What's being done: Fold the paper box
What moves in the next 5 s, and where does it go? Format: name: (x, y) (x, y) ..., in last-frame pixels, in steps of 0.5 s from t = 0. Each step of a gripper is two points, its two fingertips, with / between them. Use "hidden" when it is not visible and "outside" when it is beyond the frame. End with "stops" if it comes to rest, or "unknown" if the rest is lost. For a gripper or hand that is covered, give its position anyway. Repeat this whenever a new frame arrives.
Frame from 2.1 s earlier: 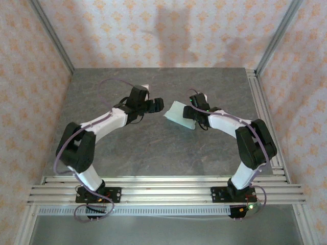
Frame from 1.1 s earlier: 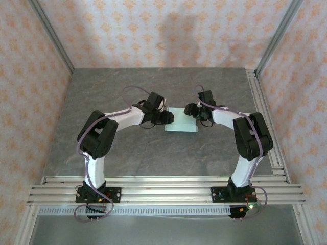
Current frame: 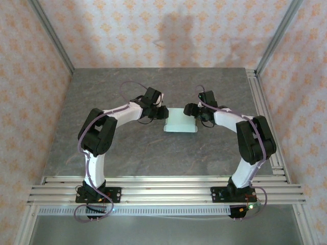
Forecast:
light blue paper box: (181, 120) (178, 119) (178, 118) (178, 118) (179, 114) (181, 109) (180, 108) (179, 107) (179, 107) (177, 110) (167, 119)
robot's left gripper: (164, 115)/(167, 115) (164, 114)/(164, 114) (163, 114)/(164, 114) (161, 115)/(164, 115) (153, 111)/(166, 113) (161, 107)/(175, 120) (163, 105)/(174, 120) (162, 103)/(170, 112) (165, 107)/(168, 112) (164, 113)/(167, 119) (153, 121)/(157, 127)
robot's right gripper: (186, 111)/(197, 114) (186, 112)/(198, 116) (186, 110)/(193, 116) (186, 108)/(189, 112) (187, 106)/(190, 110) (190, 101)/(193, 105) (190, 100)/(192, 104) (189, 99)/(190, 104) (189, 99)/(190, 105) (195, 96)/(200, 108) (199, 102)/(212, 107)

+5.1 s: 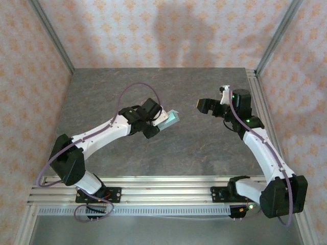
light blue paper box: (163, 121) (160, 134) (159, 138) (160, 138) (161, 137) (161, 135) (163, 133) (164, 132) (165, 132) (166, 132) (168, 133)
robot's left gripper: (150, 124)/(155, 130) (148, 134)/(152, 141) (149, 138)/(153, 144) (150, 137)/(153, 143) (150, 137)/(154, 143) (151, 136)/(155, 142) (151, 127)/(160, 139) (151, 124)/(162, 136) (151, 126)/(162, 137) (151, 124)/(160, 134) (153, 125)/(161, 135)
robot's right gripper: (198, 103)/(212, 105) (188, 122)/(198, 114) (181, 128)/(185, 122) (176, 127)/(179, 123) (177, 126)/(177, 125) (177, 124)/(177, 124) (179, 123)/(179, 123) (181, 122)/(181, 122) stops

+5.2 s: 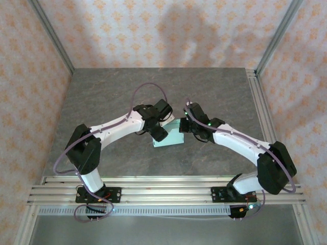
light blue paper box: (168, 133) (170, 134) (172, 129) stops
robot's left gripper: (153, 126)/(161, 136) (153, 127)/(163, 139) (145, 117)/(160, 128) (141, 123)/(156, 129) (143, 118)/(154, 122) (147, 122)/(154, 124) (151, 124)/(153, 124) (153, 123)/(154, 123) (156, 122)/(156, 122) (157, 123)/(158, 123) (159, 123)/(159, 123)
robot's right gripper: (183, 123)/(183, 123) (186, 125)/(186, 125) (188, 123)/(188, 123) (189, 123)/(189, 123) (187, 120)/(187, 120) stops

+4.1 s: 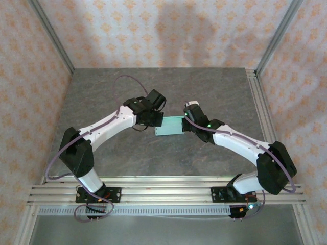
robot's left gripper: (156, 121)/(156, 121) (158, 123)/(158, 123) (159, 124)/(159, 124) (159, 124)/(159, 124) (160, 124)/(160, 124) (159, 125)/(160, 125) (158, 126)/(161, 125) (152, 121)/(166, 119) (151, 118)/(162, 112) (155, 122)/(161, 118) (155, 122)/(161, 119)

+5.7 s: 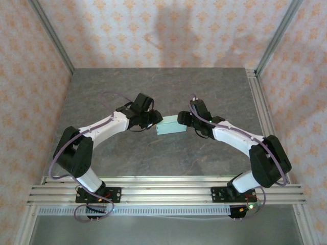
robot's right gripper: (181, 117)/(191, 118) (182, 116)/(187, 117) (181, 116)/(187, 117) (184, 114)/(186, 115) (184, 114)/(187, 114) (181, 109)/(191, 110) (182, 112)/(187, 112) (178, 114)/(185, 113) (176, 116)/(185, 113) stops

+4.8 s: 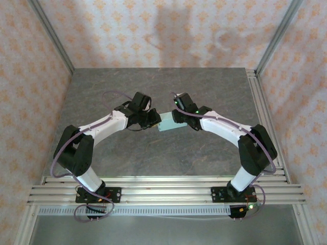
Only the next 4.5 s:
light blue paper box: (172, 121) (173, 121) (173, 120) (173, 120) (172, 120) (170, 118) (165, 114) (162, 113) (159, 114) (157, 116)
robot's left gripper: (158, 122)/(160, 121) (151, 124)/(161, 119) (148, 106)/(165, 108) (162, 98)/(172, 111) (167, 112)/(172, 123) (164, 113)/(166, 119) (153, 105)/(157, 112) (153, 107)/(160, 119) (138, 105)/(154, 116) (97, 116)/(116, 116)
robot's right gripper: (176, 115)/(184, 113) (174, 114)/(186, 112) (190, 110)/(205, 112) (196, 114)/(212, 117) (198, 116)/(214, 119) (199, 117)/(214, 120) (198, 117)/(214, 120) (199, 117)/(215, 120) (200, 115)/(219, 117) (224, 119)/(242, 123)

